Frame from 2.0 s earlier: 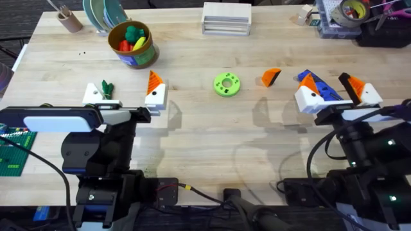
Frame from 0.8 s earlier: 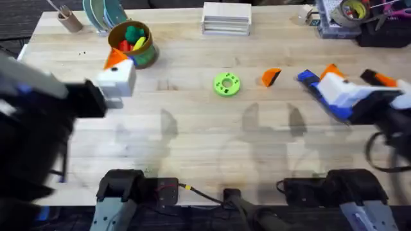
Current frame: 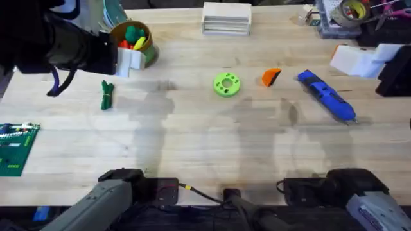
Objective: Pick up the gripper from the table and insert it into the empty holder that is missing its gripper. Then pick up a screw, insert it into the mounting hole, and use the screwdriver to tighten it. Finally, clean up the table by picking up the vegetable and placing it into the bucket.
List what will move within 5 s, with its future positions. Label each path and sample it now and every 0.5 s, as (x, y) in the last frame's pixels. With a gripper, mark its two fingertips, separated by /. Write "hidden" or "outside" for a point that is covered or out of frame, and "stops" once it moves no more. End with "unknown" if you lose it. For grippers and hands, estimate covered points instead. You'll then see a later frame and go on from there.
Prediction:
left gripper: (76, 51)/(130, 56) (57, 83)/(120, 81) (75, 95)/(110, 98) (81, 80)/(122, 84) (82, 59)/(140, 62) (87, 36)/(160, 42) (103, 9)/(190, 32) (123, 4)/(209, 41) (144, 7)/(226, 57) (173, 41)/(234, 102) (176, 73)/(232, 123)

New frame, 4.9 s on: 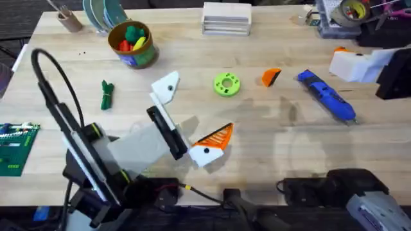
left gripper: (177, 72)/(232, 123) (172, 76)/(229, 123) (177, 89)/(225, 123) stops
right gripper: (338, 48)/(371, 51) (338, 48)/(371, 51) (338, 48)/(371, 51) (338, 48)/(371, 51) (325, 58)/(353, 55) (310, 69)/(331, 61) (287, 80)/(302, 66) (266, 86)/(277, 69) (264, 86)/(275, 70) (266, 85)/(274, 73) (270, 81)/(275, 73)

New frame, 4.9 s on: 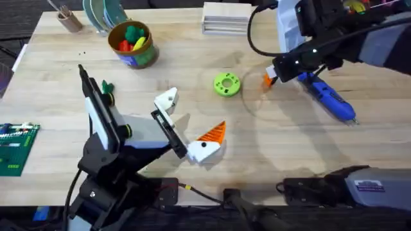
orange gripper finger: (270, 78) (284, 68) (248, 76) (213, 85) (190, 94) (185, 97) (183, 98) (181, 99) (183, 100) (187, 103) (190, 105)
left gripper: (176, 88)/(225, 121) (176, 88)/(225, 121) (176, 88)/(225, 121) (176, 88)/(225, 121) (174, 87)/(223, 119) (173, 86)/(222, 118) (175, 87)/(225, 123) (176, 88)/(225, 125) (179, 89)/(226, 127) (190, 93)/(229, 132) (209, 101)/(230, 135)
right gripper: (267, 83)/(272, 75) (283, 72)/(287, 65) (247, 74)/(251, 75) (214, 79)/(218, 86) (193, 85)/(198, 94) (187, 87)/(192, 96) (182, 89)/(187, 98) (179, 90)/(184, 98) (180, 92)/(185, 100) (184, 96)/(189, 103) (186, 97)/(191, 106)

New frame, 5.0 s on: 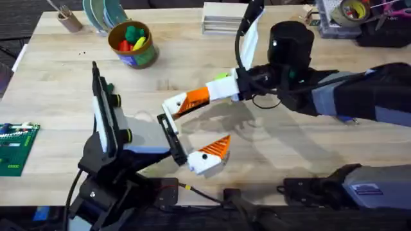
right gripper: (186, 97)/(191, 106) (203, 85)/(209, 94) (221, 72)/(228, 81) (216, 89)/(225, 87) (215, 91)/(224, 87) (218, 90)/(225, 86) stops

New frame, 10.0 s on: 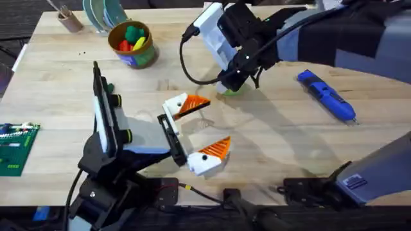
small black screw: hidden hidden (223, 87) (225, 70) hidden hidden hidden hidden hidden hidden hidden
right gripper: (222, 90)/(225, 88) (222, 89)/(225, 87) (222, 87)/(225, 85) (223, 69)/(227, 67) (205, 73)/(209, 71) (179, 94)/(183, 92) (177, 99)/(181, 97) (176, 102)/(180, 100) stops

